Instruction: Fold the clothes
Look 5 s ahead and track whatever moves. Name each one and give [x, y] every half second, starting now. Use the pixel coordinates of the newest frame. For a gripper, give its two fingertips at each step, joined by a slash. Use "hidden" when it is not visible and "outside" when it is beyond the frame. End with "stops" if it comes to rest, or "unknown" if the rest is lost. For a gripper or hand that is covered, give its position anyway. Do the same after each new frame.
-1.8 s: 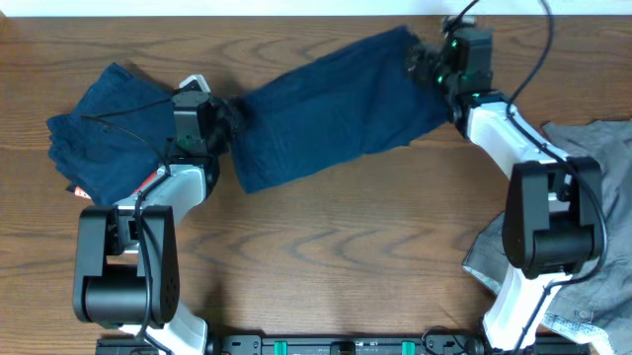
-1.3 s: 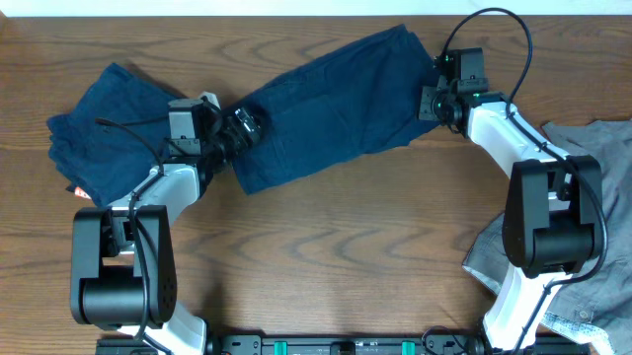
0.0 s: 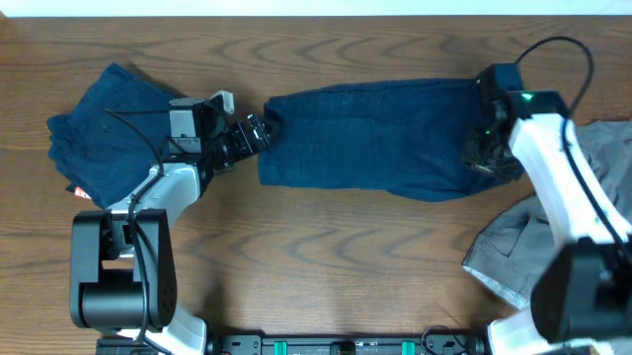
navy blue shorts: [387, 136] [363, 141] [338, 145] [314, 150] [308, 160] [312, 166] [329, 164] [343, 163] [350, 165] [348, 170] [345, 169]
robot's left gripper: [246, 139]/[276, 126] [269, 147]/[296, 138] [271, 157]/[271, 157] [240, 139]/[241, 139] [238, 132]/[239, 132] [273, 140]/[274, 140] [324, 131]/[325, 131] [346, 118]/[361, 120] [291, 111]/[314, 108] [290, 167]/[311, 163] [276, 213]/[309, 207]
robot's right gripper: [477, 164]/[496, 172] [462, 156]/[482, 163] [450, 151]/[452, 151] [346, 171]/[346, 171] [282, 210]/[283, 209] [388, 163]/[390, 163] [396, 189]/[396, 189] [413, 205]/[417, 205] [374, 151]/[381, 151] [361, 215]/[362, 215] [405, 169]/[424, 168]

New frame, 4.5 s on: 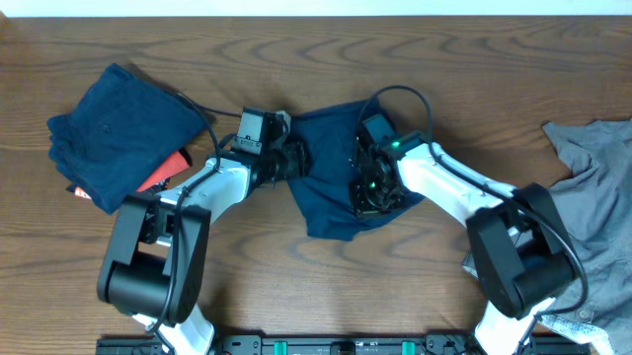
navy blue shorts: [348, 170] [345, 169] [343, 169] [342, 169] [289, 150] [125, 105] [132, 129] [125, 134] stops
robot's left gripper: [290, 167]/[311, 163] [276, 213]/[309, 207] [260, 160]/[300, 155] [292, 166]/[309, 163] [263, 117]/[264, 117] [80, 111]/[81, 110] [48, 142]/[71, 105] [41, 124]/[63, 86] [229, 164]/[269, 152] [214, 237]/[261, 229] [198, 214]/[253, 216]
robot's right gripper: [361, 215]/[362, 215] [405, 169]/[424, 168] [406, 172]/[429, 170] [403, 175]/[425, 173] [418, 161]/[443, 161] [427, 147]/[457, 147] [423, 150]/[460, 150] [417, 145]/[459, 144] [404, 134]/[452, 134] [424, 188]/[473, 197] [452, 203]/[503, 212]

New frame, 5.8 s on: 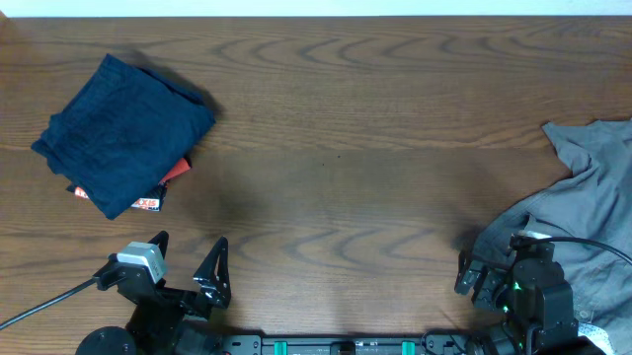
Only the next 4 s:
robot's left gripper: [168, 231]/[224, 237] [168, 231]/[225, 237] [169, 231]/[225, 237] [169, 231]/[225, 237] [169, 232]/[226, 237] [144, 248]/[197, 230] [157, 211]/[203, 195] stops
robot's right gripper: [463, 253]/[515, 265] [467, 209]/[522, 211] [456, 199]/[510, 195] stops

